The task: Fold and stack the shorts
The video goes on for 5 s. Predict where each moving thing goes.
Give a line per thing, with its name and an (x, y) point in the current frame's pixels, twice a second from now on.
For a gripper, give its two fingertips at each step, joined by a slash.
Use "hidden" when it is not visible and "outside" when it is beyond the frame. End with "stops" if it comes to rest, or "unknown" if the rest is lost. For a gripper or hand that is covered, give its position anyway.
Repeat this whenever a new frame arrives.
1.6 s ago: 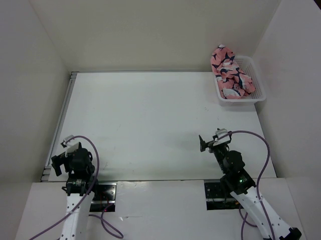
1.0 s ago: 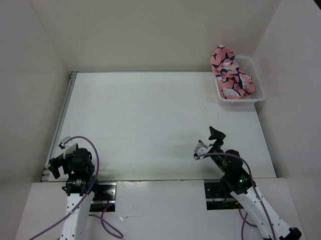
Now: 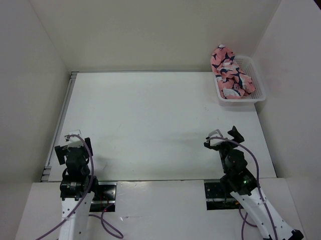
robot's left gripper: (63, 150)/(82, 144) (70, 157)/(88, 153) (56, 140)/(76, 133) (88, 90)/(106, 92) (91, 105)/(106, 105) (78, 100)/(93, 97) (102, 92)/(116, 93) (110, 89)/(123, 91) (110, 89)/(124, 91) (111, 89)/(124, 91) (110, 86)/(123, 88)
robot's right gripper: (216, 134)/(232, 126) (216, 134)/(232, 125) (206, 107)/(222, 95) (205, 62)/(223, 60) (218, 79)/(235, 81) (236, 85)/(252, 91) (229, 86)/(244, 90) (227, 89)/(240, 96) (229, 89)/(240, 94) (232, 95)/(232, 95) (227, 75)/(227, 75)

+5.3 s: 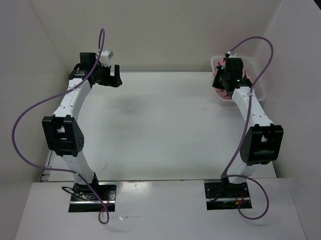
pink shark-print shorts: (230, 79) (215, 59) (195, 52) (164, 82) (149, 107) (149, 107) (148, 107) (135, 99) (107, 76) (113, 113) (113, 113)
robot's left gripper: (108, 80)/(122, 83) (106, 82)/(121, 85) (105, 78)/(120, 81) (73, 71)/(92, 71) (88, 98)/(105, 99) (92, 109)/(109, 111) (73, 113)/(91, 112) (71, 115)/(90, 113) (64, 93)/(83, 92) (91, 112)/(108, 114) (82, 141)/(98, 138)
robot's right gripper: (214, 83)/(214, 83) (214, 30)/(214, 30) outside (144, 10)/(148, 9) (143, 84)/(157, 79) (128, 114)/(138, 103) (128, 121)/(138, 111) (121, 108)/(121, 108) (130, 37)/(134, 37) (153, 112)/(167, 111) (150, 97)/(164, 96)

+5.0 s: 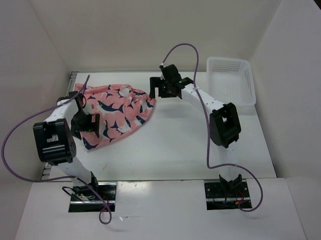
pink shark-print shorts: (113, 113) (113, 113) (113, 113) (115, 97) (132, 60) (122, 63) (114, 77) (134, 95) (142, 93) (144, 103) (138, 85)
robot's left gripper: (82, 139)/(98, 137) (86, 146)/(99, 142) (98, 143)/(98, 143) (82, 103)/(82, 103) (62, 43)/(62, 43) (48, 35)/(48, 35) (17, 12)/(17, 12) (88, 47)/(88, 47) (99, 49)/(99, 49) (103, 68)/(103, 68) (88, 48)/(88, 48)
robot's right gripper: (150, 97)/(165, 96) (147, 100)/(161, 100) (149, 100)/(153, 100) (159, 86)/(159, 86) (175, 22)/(175, 22) (180, 35)/(180, 35) (174, 47)/(174, 47) (182, 66)/(182, 66) (187, 76)/(187, 76) (190, 88)/(190, 88) (190, 69)/(190, 69)

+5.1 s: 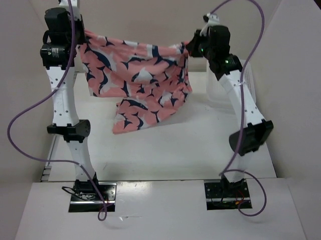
pink shark-print shorts: (136, 80) (128, 51) (132, 85) (145, 114) (144, 122) (143, 127) stops
robot's left gripper: (82, 31)/(82, 31) (63, 12)/(63, 12) (106, 99)/(106, 99) (99, 131)/(99, 131) (89, 135)/(103, 139) (110, 98)/(123, 101) (117, 86)/(124, 87) (115, 94)/(122, 95) (118, 98)/(124, 98) (119, 104)/(119, 104) (104, 111)/(104, 111)
robot's right gripper: (187, 46)/(187, 46) (185, 35)/(185, 35) (190, 113)/(190, 113) (187, 130)/(187, 130) (189, 147)/(196, 133) (169, 110)/(179, 98) (176, 94)/(182, 93) (179, 98)/(187, 97) (181, 101)/(190, 99) (186, 103)/(186, 103) (189, 97)/(189, 97)

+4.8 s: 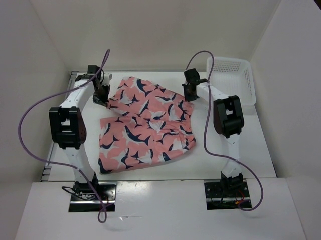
robot's left gripper: (107, 106)/(107, 106) (96, 113)/(108, 113) (86, 117)/(101, 117) (92, 128)/(106, 128) (99, 124)/(113, 128) (115, 150)/(125, 162) (127, 145)/(136, 157) (121, 90)/(134, 94) (115, 72)/(128, 74) (117, 84)/(129, 85) (130, 89)/(133, 89)
robot's right gripper: (189, 100)/(189, 100) (179, 96)/(192, 95) (183, 103)/(197, 99) (180, 114)/(192, 110) (187, 125)/(199, 117) (192, 130)/(199, 115) (188, 129)/(197, 114) (176, 98)/(188, 93) (175, 98)/(188, 95) (182, 98)/(195, 97) (185, 101)/(188, 100)

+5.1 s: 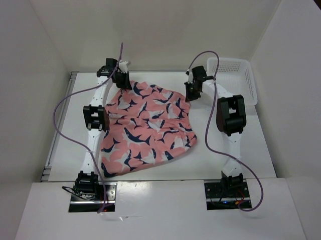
pink shark-print shorts: (144, 127) (144, 120) (149, 120) (150, 119) (146, 113) (149, 122) (149, 124) (149, 125) (149, 129) (148, 131) (147, 136)
robot's left gripper: (132, 89)/(132, 89) (125, 71)/(125, 71) (131, 67)/(131, 67) (132, 68)/(132, 68) (130, 48)/(130, 48) (142, 65)/(142, 65) (137, 64)/(137, 64) (144, 73)/(144, 73) (126, 93)/(126, 93) (108, 107)/(108, 107) (112, 127)/(112, 127)
robot's right gripper: (186, 101)/(186, 101) (187, 90)/(187, 90) (187, 92)/(187, 92) (189, 98)/(189, 98) (189, 99)/(189, 99) (189, 100)/(189, 100) (186, 103)/(186, 103) (186, 102)/(186, 102) (186, 101)/(186, 101) (189, 103)/(189, 103) (180, 129)/(180, 129)

